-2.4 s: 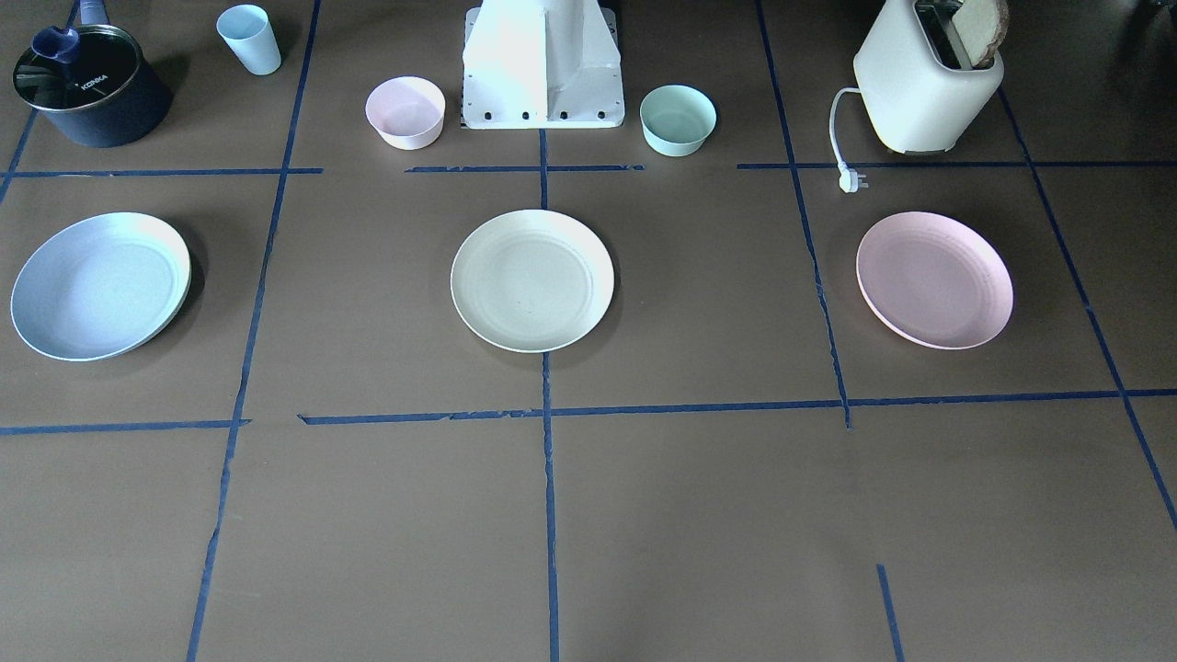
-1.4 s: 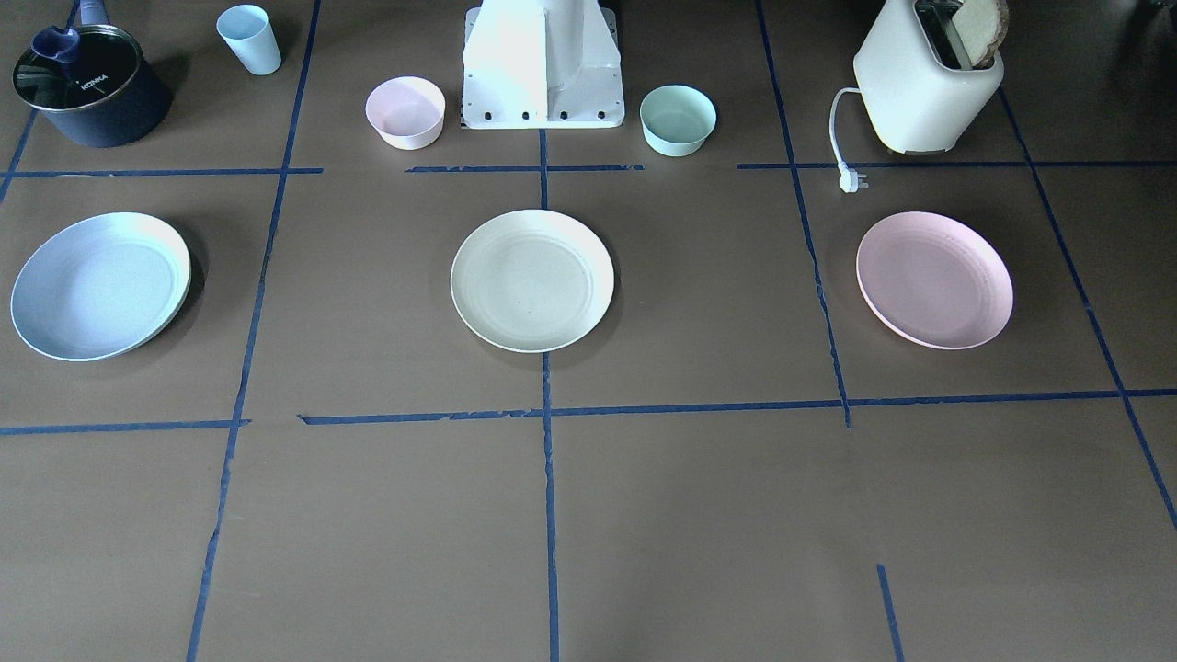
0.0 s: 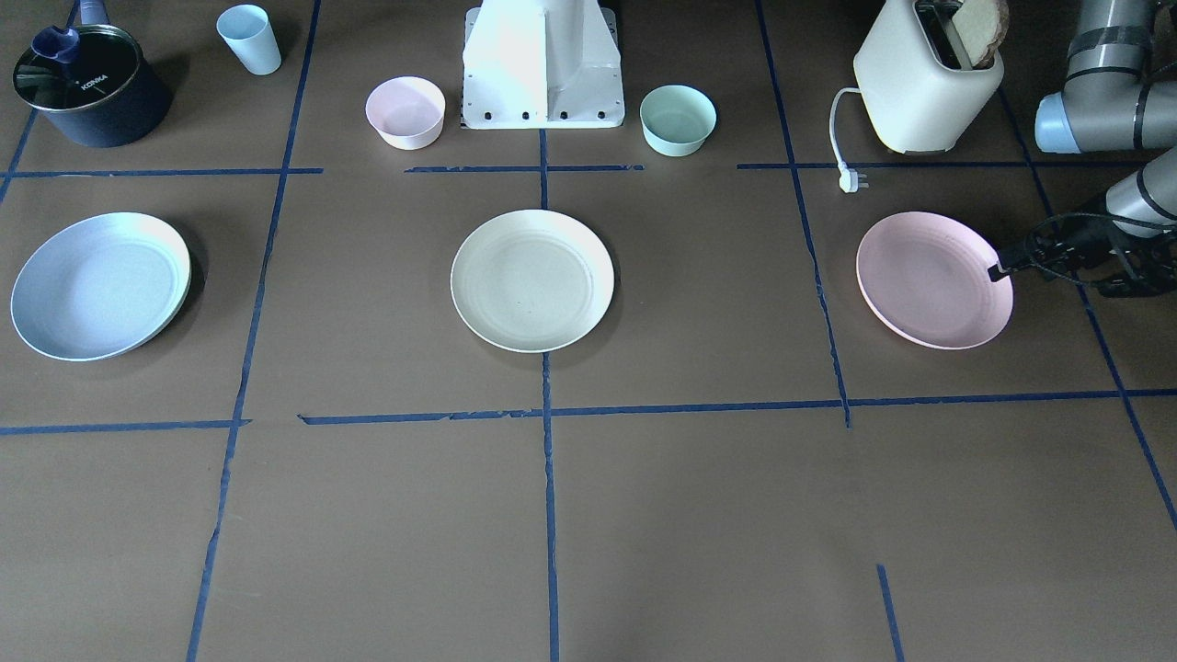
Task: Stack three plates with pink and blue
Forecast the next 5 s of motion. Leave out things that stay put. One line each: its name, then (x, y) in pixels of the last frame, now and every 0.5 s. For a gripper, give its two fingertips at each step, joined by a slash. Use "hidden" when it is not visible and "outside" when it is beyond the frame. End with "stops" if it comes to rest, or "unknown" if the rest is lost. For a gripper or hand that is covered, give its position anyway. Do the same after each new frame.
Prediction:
pink plate: (934, 279) (900, 296) (865, 312) (680, 264) (551, 234) (521, 243) (528, 267) (532, 278) stops
robot's left gripper: (1041, 277)/(991, 277) (1008, 284)/(972, 283) (941, 308)/(939, 308) (766, 269)/(764, 269) (600, 236)/(597, 235) (597, 252)/(595, 251) (606, 264)/(594, 262) (629, 265)/(579, 254) stops
robot's right gripper: outside outside outside outside outside outside outside outside outside (41, 309)/outside (50, 313)/(6, 327)

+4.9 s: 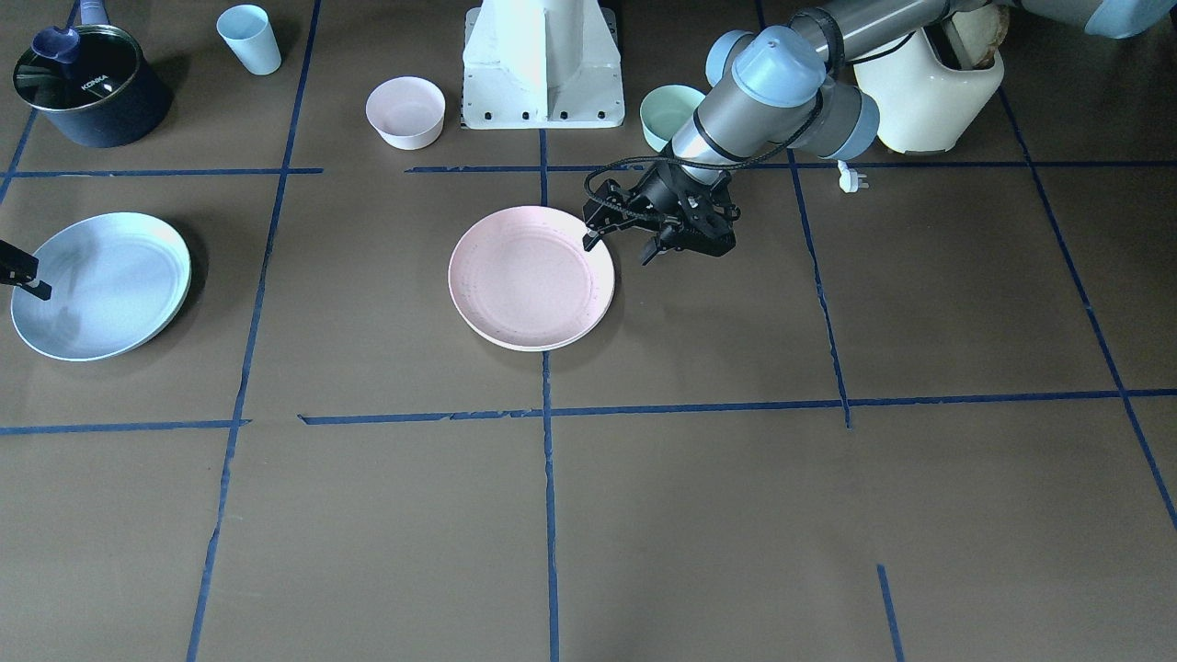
light blue plate: (101, 285) (152, 288) (208, 290) (385, 267) (504, 256) (521, 267) (532, 274) stops
robot's left gripper: (635, 260)/(583, 246) (636, 259)/(584, 245) (636, 258)/(584, 243) (641, 262)/(589, 247) (645, 265)/(592, 251) (648, 267)/(595, 253) (724, 285)/(674, 276) (938, 311)/(883, 298) outside/(1122, 281) outside outside
robot's right gripper: (51, 310)/outside (42, 321)/(37, 323) (129, 323)/(126, 324) (328, 286)/(326, 287) (439, 263)/(436, 264) (459, 256)/(434, 262) (340, 277)/(279, 289) (63, 303)/outside outside outside outside

